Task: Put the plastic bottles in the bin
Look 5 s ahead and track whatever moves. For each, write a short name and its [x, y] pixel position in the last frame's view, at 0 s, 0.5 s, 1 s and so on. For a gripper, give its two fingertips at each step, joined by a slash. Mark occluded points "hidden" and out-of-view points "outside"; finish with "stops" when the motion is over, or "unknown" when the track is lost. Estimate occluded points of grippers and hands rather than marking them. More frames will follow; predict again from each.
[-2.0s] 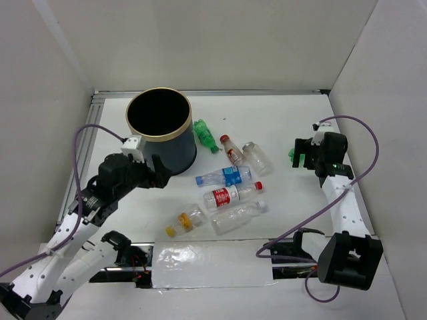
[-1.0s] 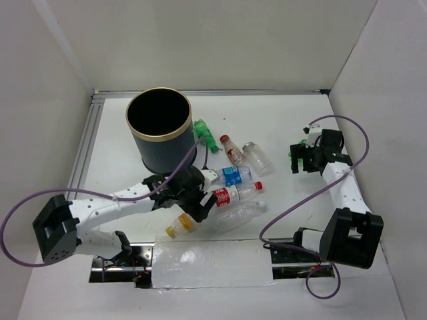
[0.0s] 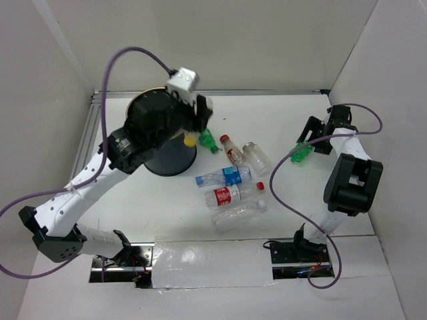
green plastic bottle: [302, 151] [303, 149] [289, 135] [206, 56] [164, 91] hidden hidden hidden hidden hidden hidden
clear bottle with white cap: [238, 216] [238, 216] [238, 216] [238, 216] [238, 216] [240, 212] [235, 188] [169, 102] [162, 124] [165, 126] [165, 127]
clear jar with silver lid: [258, 159] [258, 159] [258, 159] [258, 159] [258, 159] [258, 159] [258, 159] [258, 159] [258, 159] [258, 159] [217, 88]
robot's left gripper: [196, 104]/[213, 111] [156, 83]/[173, 83] [156, 96]/[182, 100] [201, 187]/[215, 206] [218, 200]/[231, 220] [233, 210]/[241, 225] [241, 188]/[250, 202] [154, 98]/[172, 98] [136, 100]/[162, 98] [208, 172]/[223, 191] [215, 195]/[227, 215]
robot's right gripper: [298, 141]/[314, 150] [296, 149]/[309, 159] [293, 137]/[303, 142] [203, 64]/[209, 54] [153, 110]/[160, 98] [241, 82]/[256, 77] [265, 122]/[281, 120] [257, 151]/[271, 148] [250, 155]/[265, 150] [251, 161]/[264, 156] [222, 87]/[232, 73]

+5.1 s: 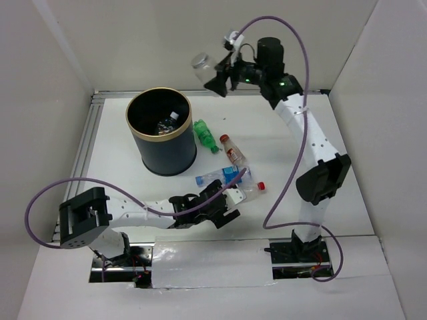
clear jar with silver lid: [209, 74] [176, 93] [160, 117] [150, 133] [150, 132] [150, 131] [149, 129] [149, 129] [149, 129] hidden hidden
large bottle with red label: [235, 195] [238, 193] [241, 189] [213, 157] [146, 88] [163, 119] stops
bottle with blue label: [224, 177] [224, 176] [224, 176] [224, 176] [224, 177] [224, 177] [220, 173] [201, 103] [164, 106] [156, 122] [156, 122]
robot's left gripper: [217, 194]/[229, 214] [218, 192]/[231, 211] [229, 197]/[233, 204] [218, 159]/[224, 164] [137, 112]/[155, 111] [129, 116]/[156, 114] [155, 168]/[177, 169] [167, 190]/[188, 192] [180, 199]/[200, 203] [185, 200]/[205, 205] [191, 194]/[212, 199]
robot's right gripper: [203, 85]/[213, 70] [150, 110]/[156, 91] [239, 94]/[253, 83] [281, 118]/[281, 118] [235, 155]/[240, 135] [222, 190]/[216, 169] [220, 190]/[218, 181] [192, 102]/[193, 87] [151, 106]/[156, 89] [223, 83]/[230, 79] [226, 148]/[239, 140]

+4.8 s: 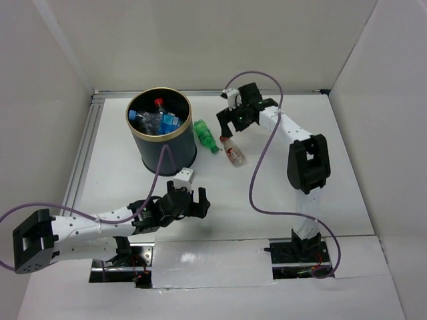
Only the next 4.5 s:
small bottle with red cap: [233, 151] [234, 152] [220, 79] [166, 82] [167, 102] [167, 111] stops
green plastic bottle: [206, 136] [206, 136] [206, 136] [206, 136] [206, 136] [205, 136] [204, 138] [184, 122] [162, 104] [161, 116]
robot's left gripper: [189, 198]/[209, 203] [190, 192]/[211, 197] [190, 196]/[211, 202] [190, 198]/[211, 204] [195, 196]/[209, 200] [175, 202]/[197, 205] [169, 206]/[192, 208] stops
robot's right gripper: [223, 135]/[238, 126] [229, 156]/[239, 149] [219, 90]/[228, 79] [161, 93]/[168, 78] [199, 77]/[207, 71] [205, 127]/[218, 119] [200, 142]/[208, 136] [216, 101]/[226, 94] [159, 105]/[164, 91] [170, 95]/[183, 78]

